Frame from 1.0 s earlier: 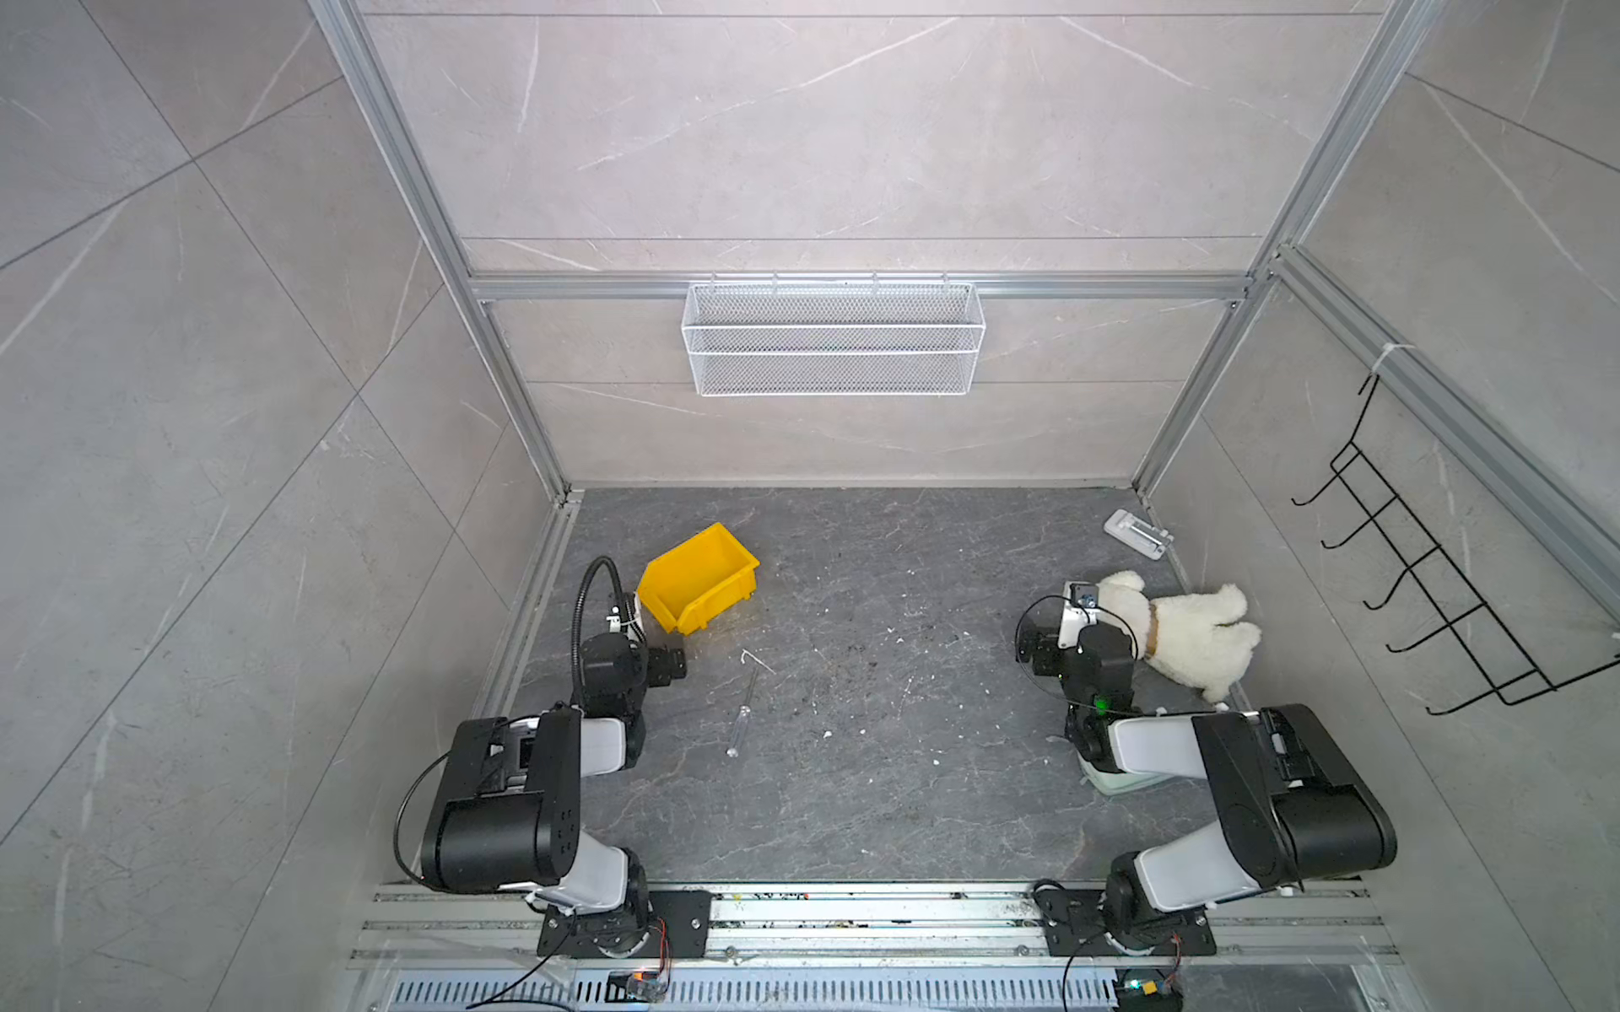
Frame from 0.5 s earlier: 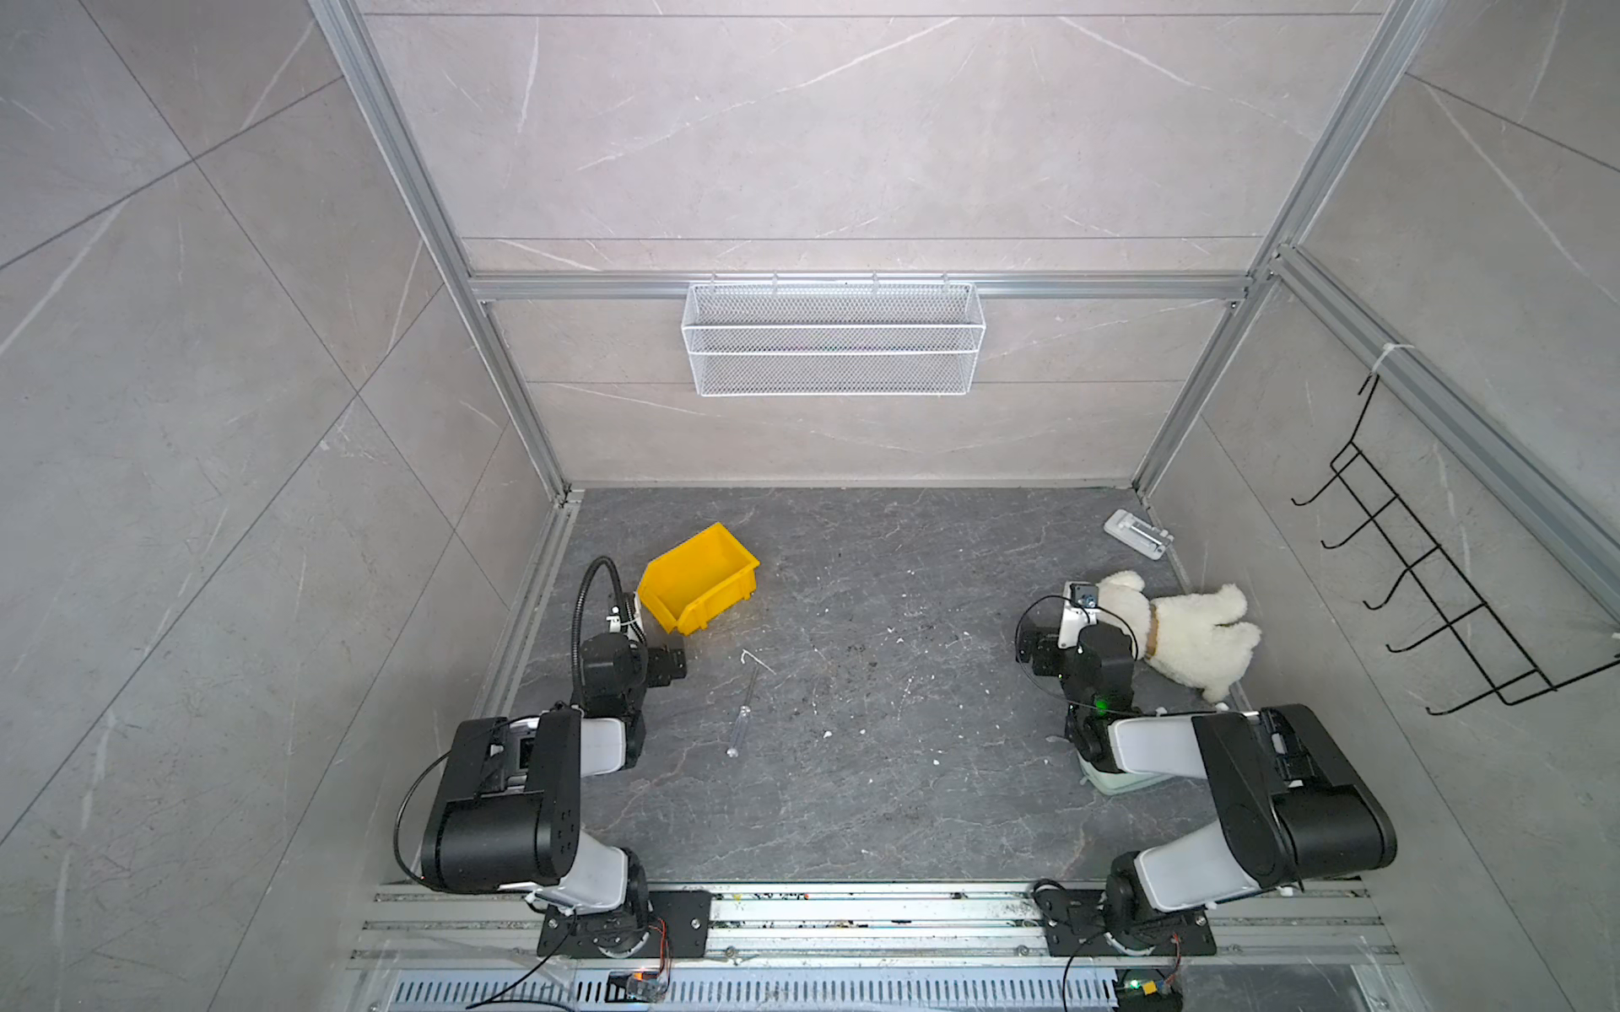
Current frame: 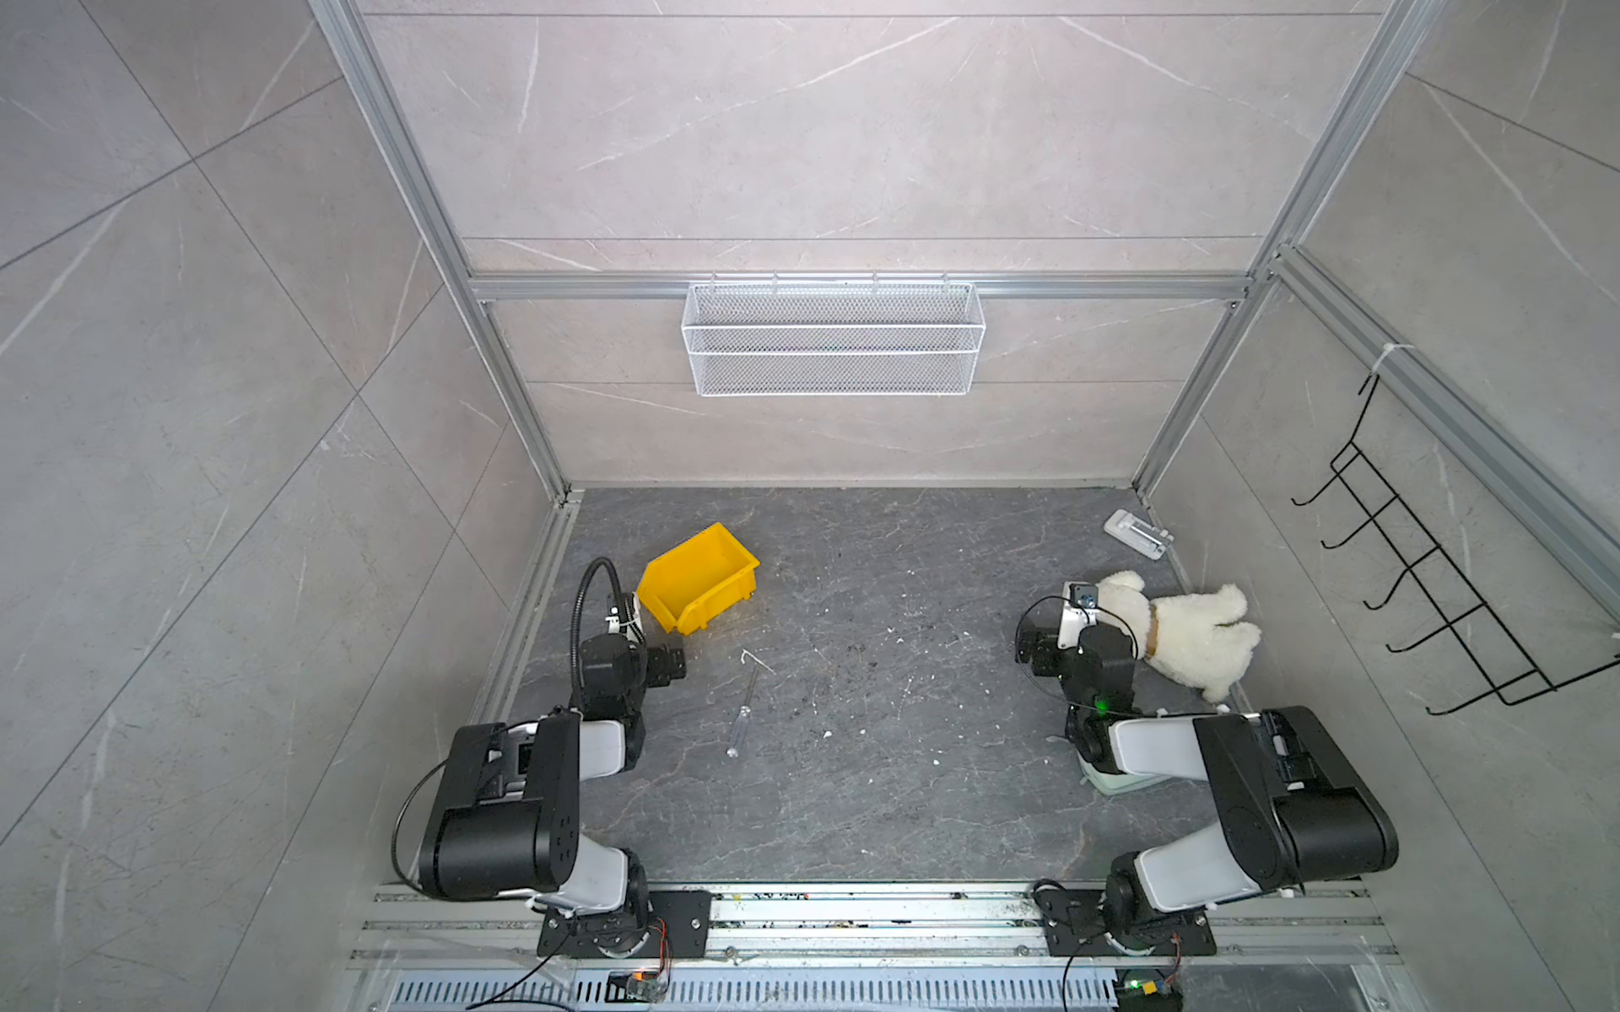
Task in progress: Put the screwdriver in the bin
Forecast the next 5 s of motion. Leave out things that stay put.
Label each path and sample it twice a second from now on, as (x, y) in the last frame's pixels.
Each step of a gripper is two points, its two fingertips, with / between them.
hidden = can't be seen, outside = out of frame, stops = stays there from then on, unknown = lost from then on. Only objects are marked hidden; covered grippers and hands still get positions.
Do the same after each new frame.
left gripper: (607, 643)/(681, 643) (610, 574)/(691, 572) (691, 645)/(764, 645) (716, 739)/(772, 744) (724, 744)/(769, 746) (734, 740)/(746, 740) (717, 694)/(730, 694) (688, 611)/(700, 611) (684, 573)/(694, 568) (685, 595)/(697, 588) (679, 598)/(699, 582)
right gripper: (1018, 627)/(1091, 627) (1018, 589)/(1096, 589) (942, 653)/(1003, 602) (916, 739)/(932, 663) (904, 767)/(914, 688) (903, 765)/(914, 685) (885, 725)/(910, 651) (851, 660)/(888, 596) (820, 623)/(863, 564) (817, 629)/(854, 568) (816, 634)/(852, 573)

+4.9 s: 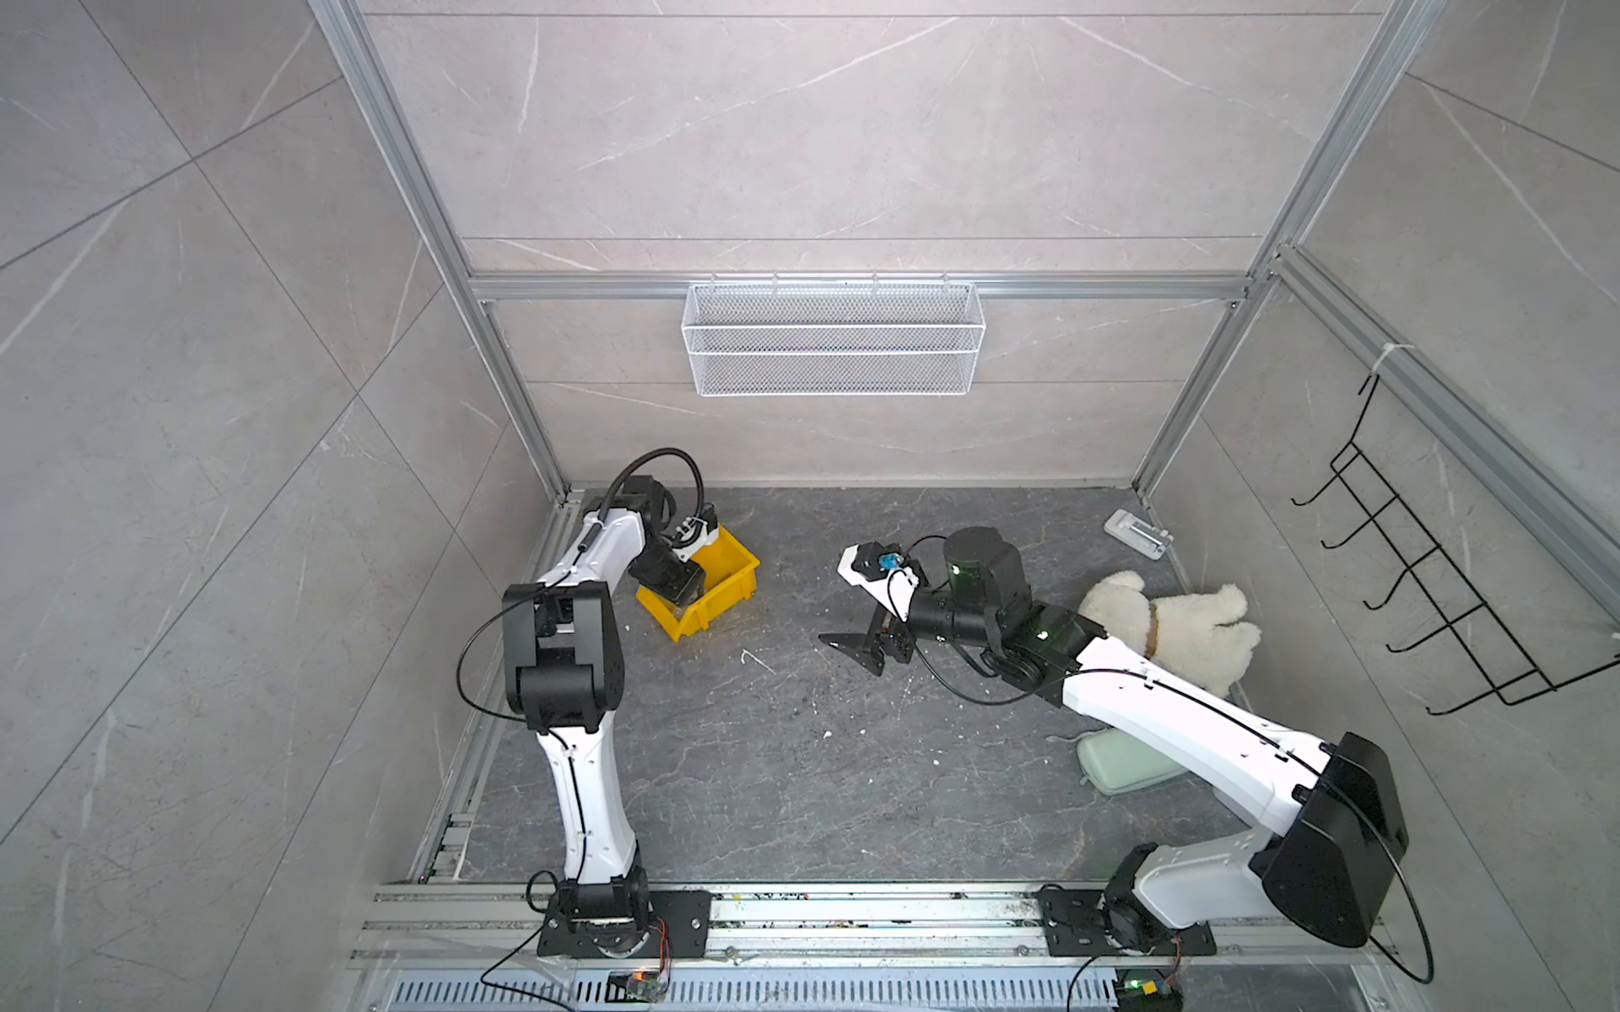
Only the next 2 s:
left gripper: (681, 607)/(701, 592) (673, 572)/(694, 554) (628, 624)/(683, 619) (613, 646)/(683, 646) (615, 647)/(687, 647)
right gripper: (815, 635)/(850, 574) (820, 630)/(856, 569) (923, 616)/(982, 580) (983, 620)/(1052, 604) (1010, 634)/(1081, 632)

